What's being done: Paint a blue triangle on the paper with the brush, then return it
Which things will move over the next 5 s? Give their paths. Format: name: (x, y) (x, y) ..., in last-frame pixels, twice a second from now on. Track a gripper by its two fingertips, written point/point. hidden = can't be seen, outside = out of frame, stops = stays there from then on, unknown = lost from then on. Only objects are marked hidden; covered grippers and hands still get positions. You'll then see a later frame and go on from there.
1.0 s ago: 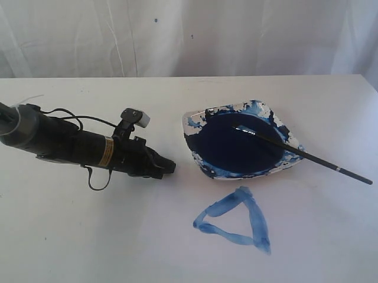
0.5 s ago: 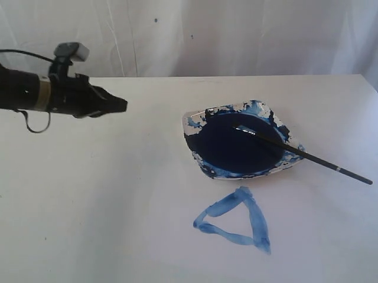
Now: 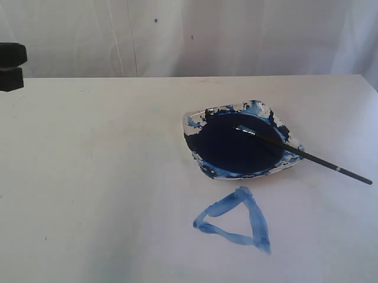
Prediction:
robot's left gripper: (29, 46)/(32, 46) outside outside outside outside outside outside stops

